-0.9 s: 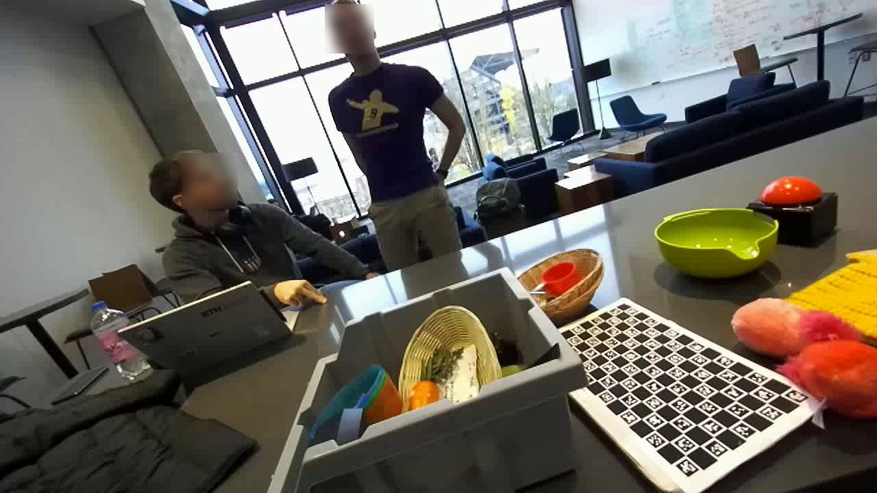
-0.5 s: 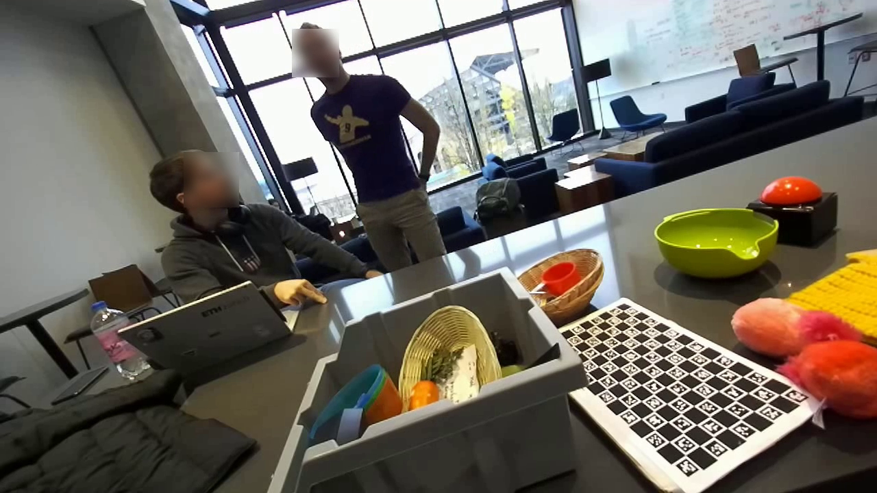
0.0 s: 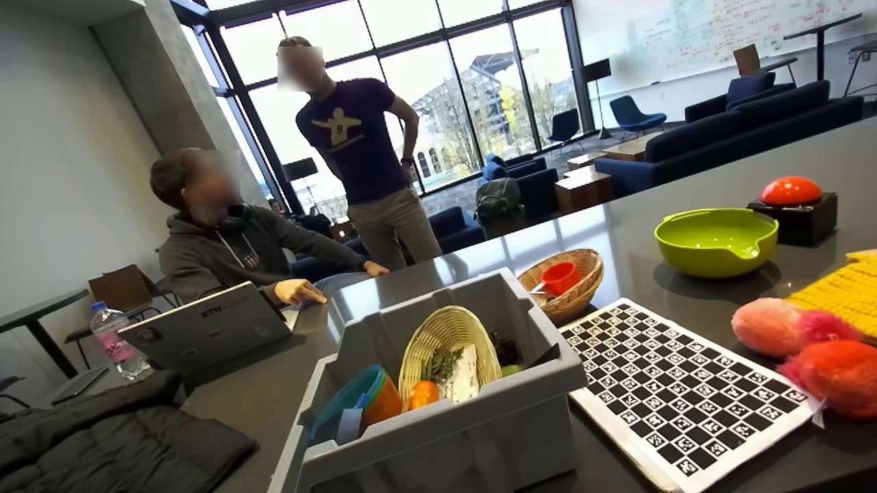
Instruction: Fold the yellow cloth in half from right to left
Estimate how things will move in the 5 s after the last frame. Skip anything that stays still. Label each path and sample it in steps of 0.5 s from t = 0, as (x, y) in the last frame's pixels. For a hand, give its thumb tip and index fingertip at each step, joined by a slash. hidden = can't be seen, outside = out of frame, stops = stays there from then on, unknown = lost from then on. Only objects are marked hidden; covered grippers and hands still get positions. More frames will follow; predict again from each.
hand of person in grey hoodie on the left: (317, 292)/(326, 301) (314, 276)/(318, 283) (299, 285)/(298, 294) (288, 292)/(282, 303) stops
hand of person in purple shirt on the left: outside outside outside (345, 231)/(342, 242) (357, 248)/(356, 258) (377, 246)/(378, 256) (374, 243)/(377, 257) (369, 293)/(354, 304) stops
hand of person in purple shirt on the right: (404, 173)/(408, 182) (413, 180)/(422, 192) (383, 241)/(384, 254) (361, 283)/(356, 298) (358, 283)/(354, 297) (357, 283)/(353, 295) (359, 283)/(356, 294) stops

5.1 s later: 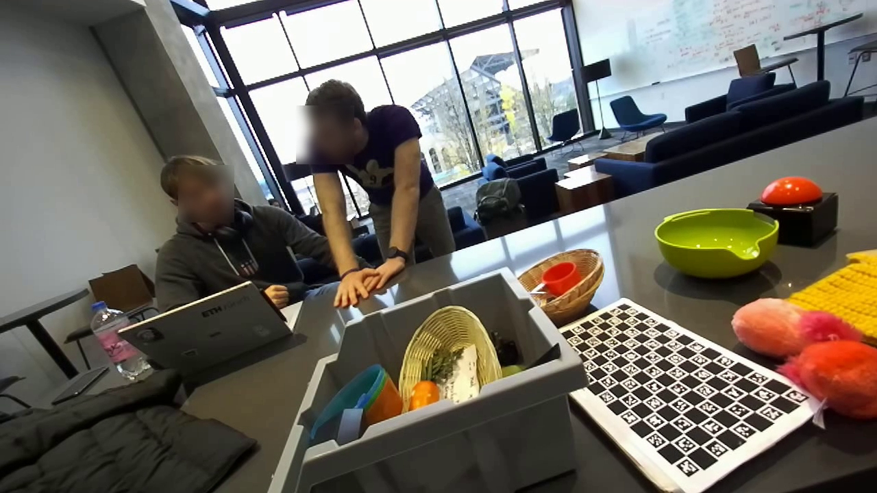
yellow knitted cloth: (852, 293) (852, 293) (852, 293) (853, 292) (854, 287) (857, 276) (861, 264) (862, 260) (860, 263) stops

